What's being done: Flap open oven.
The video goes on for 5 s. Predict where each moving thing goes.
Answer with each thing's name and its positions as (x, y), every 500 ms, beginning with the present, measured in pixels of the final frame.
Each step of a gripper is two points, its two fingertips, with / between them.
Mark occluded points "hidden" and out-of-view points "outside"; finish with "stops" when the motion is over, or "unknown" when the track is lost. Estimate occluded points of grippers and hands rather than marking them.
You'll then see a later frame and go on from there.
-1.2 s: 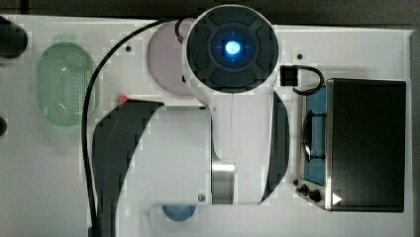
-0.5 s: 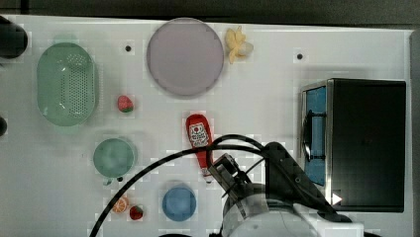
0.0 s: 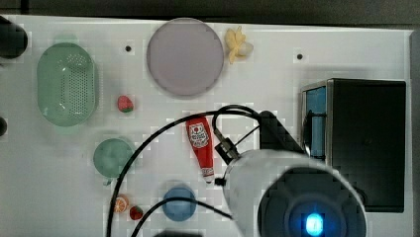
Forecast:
blue oven door with black handle: (314, 136) (314, 136) (314, 136) (314, 136) (314, 136) (314, 136) (311, 135) (302, 135) (291, 134) (284, 134) (278, 134)
gripper: (246, 178)/(236, 164) (265, 169)/(255, 159) (314, 150)/(303, 145) (332, 138)/(320, 136) (333, 145)/(321, 144) (325, 140)/(315, 139) (321, 138)/(310, 138) (302, 135)/(292, 136) (277, 134)/(268, 135) (261, 138)/(252, 139) (257, 140)/(249, 140)

